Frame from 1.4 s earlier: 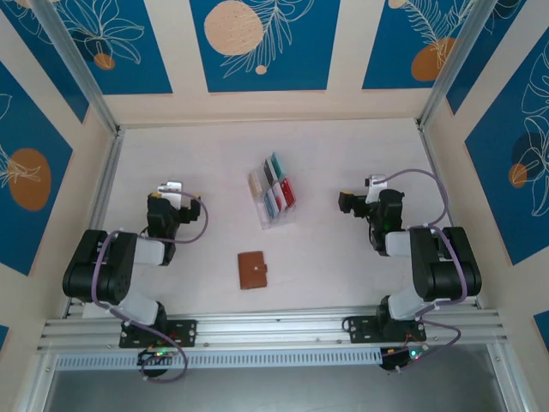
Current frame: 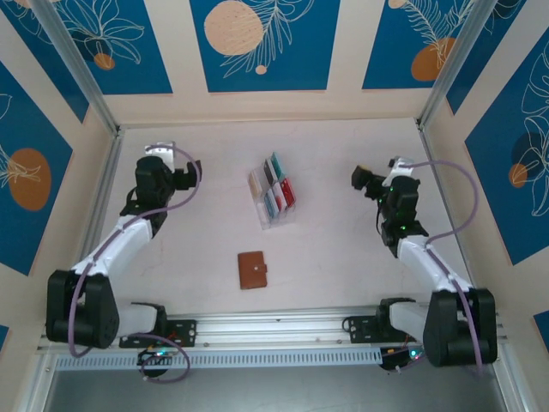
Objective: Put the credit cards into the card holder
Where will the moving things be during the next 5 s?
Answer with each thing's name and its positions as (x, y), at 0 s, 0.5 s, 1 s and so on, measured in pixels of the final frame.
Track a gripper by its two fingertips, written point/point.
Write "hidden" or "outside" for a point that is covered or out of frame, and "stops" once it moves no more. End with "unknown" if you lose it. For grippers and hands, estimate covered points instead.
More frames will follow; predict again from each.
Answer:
brown leather card holder: (252, 270) (252, 270) (252, 270) (252, 270) (253, 270) (262, 269) (279, 267) (282, 266) stops
robot's left gripper: (163, 163)/(194, 162) (222, 207)/(224, 206) (247, 248)/(247, 248) (245, 256)/(245, 256) (247, 256)/(247, 256) (251, 257)/(251, 257) (271, 256)/(271, 256) stops
robot's right gripper: (362, 168)/(390, 175) (321, 198)/(335, 201) (261, 249)/(272, 246) (251, 267)/(261, 263) (254, 270)/(263, 266) (277, 256)/(277, 255) (299, 253)/(308, 255) (286, 242)/(295, 242) (284, 253)/(295, 253) (284, 257)/(292, 258) (287, 255)/(288, 255)

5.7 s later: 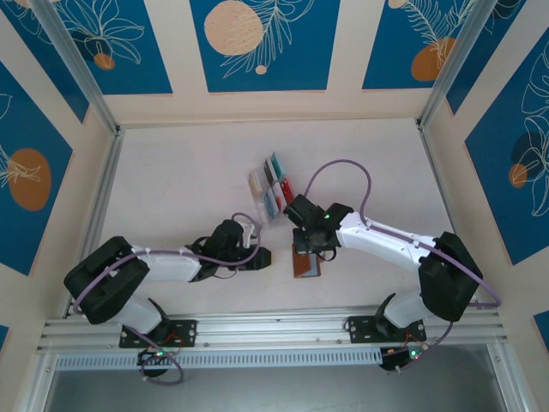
brown leather card holder: (306, 259) (296, 259) (295, 257) (287, 258) (287, 260) (289, 261) (291, 262) stops
robot's left gripper: (270, 259)/(273, 258) (278, 264)/(278, 264) (284, 261)/(284, 261) (259, 263)/(262, 262) (253, 257)/(253, 257) (265, 259)/(265, 259) (266, 258)/(266, 258) (268, 257)/(268, 257) stops
robot's right gripper: (306, 245)/(307, 245) (288, 243)/(289, 243) (274, 249)/(282, 250) (267, 254)/(277, 255) (268, 256)/(275, 258) (274, 258)/(274, 258) (284, 247)/(292, 246) (299, 254)/(307, 252) (303, 254)/(314, 251) (303, 253)/(305, 253) (306, 247)/(313, 246)

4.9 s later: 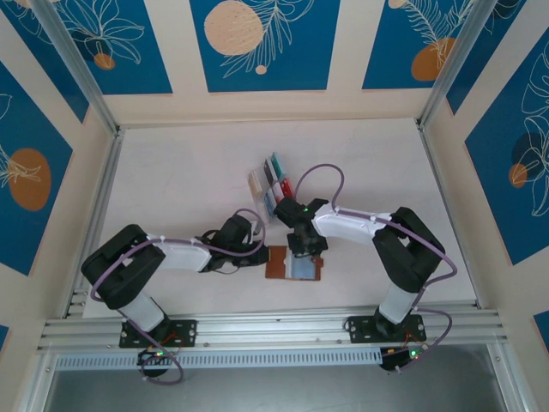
brown leather card holder: (293, 264) (294, 263) (295, 262) (295, 262) (297, 261) (297, 261) (290, 261) (282, 262) stops
robot's left gripper: (269, 257)/(269, 257) (270, 257)/(270, 257) (270, 257)/(270, 257) (271, 257)/(271, 257) (273, 257)/(273, 257) (272, 257)/(272, 257) (267, 260)/(267, 260) (254, 259)/(254, 259) (241, 256)/(241, 256) (257, 258)/(257, 258) (263, 258)/(263, 258)
robot's right gripper: (303, 252)/(309, 251) (308, 249)/(315, 247) (308, 252)/(313, 251) (310, 251)/(310, 251) (300, 247)/(301, 247) (281, 252)/(290, 252) (275, 256)/(287, 256) (262, 255)/(275, 256) (269, 256)/(273, 257) (273, 256)/(274, 256) (275, 254)/(276, 254)

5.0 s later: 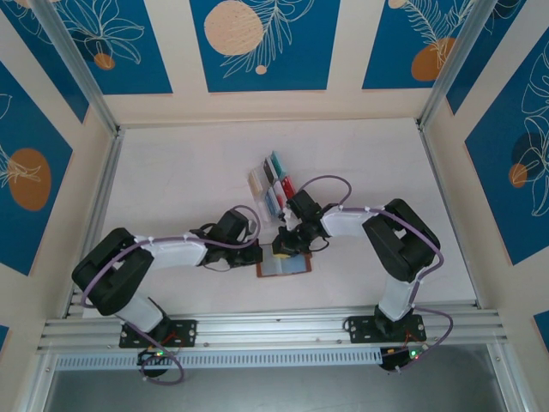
red credit card: (290, 190) (290, 190) (290, 190) (291, 190) (288, 190) (287, 190) (287, 190) (287, 188) (290, 185) (305, 178) (299, 217)
robot's right gripper: (274, 254)/(276, 254) (277, 241)/(288, 242) (301, 194)/(313, 195) (291, 187)/(303, 189) (284, 187)/(292, 189) (279, 188)/(288, 189) (278, 188)/(287, 190) (281, 185)/(288, 186) (287, 183)/(290, 183) (306, 175)/(307, 175) (299, 226)/(299, 226)

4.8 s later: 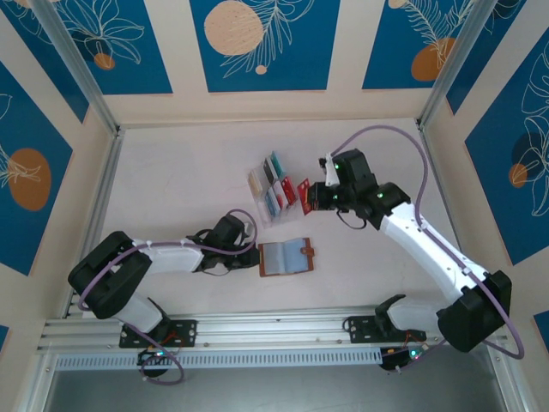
red credit card: (305, 197) (290, 248) (293, 256) (290, 256) (288, 256) (286, 255) (283, 254) (279, 253) stops
robot's right gripper: (309, 195)/(310, 195) (292, 246)/(293, 246) (295, 253)/(296, 253) (294, 253)/(294, 253) (290, 254)/(291, 254) (290, 253)/(291, 253) (287, 252)/(288, 253) (284, 251)/(284, 252) (277, 251)/(281, 253) (276, 251)/(287, 252) (283, 251)/(293, 251)

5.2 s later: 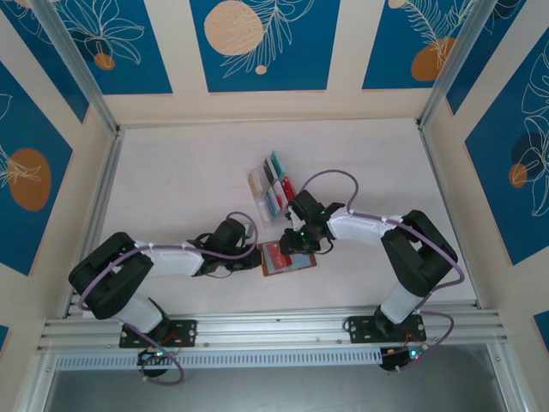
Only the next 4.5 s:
robot's right gripper: (283, 252)/(291, 252) (283, 253)/(284, 253) (281, 252)/(288, 251) (295, 244)/(303, 243) (295, 247)/(302, 244) (296, 246)/(297, 246) (284, 248)/(288, 247) (265, 256)/(276, 255) (278, 246)/(279, 245) (272, 260)/(274, 260)

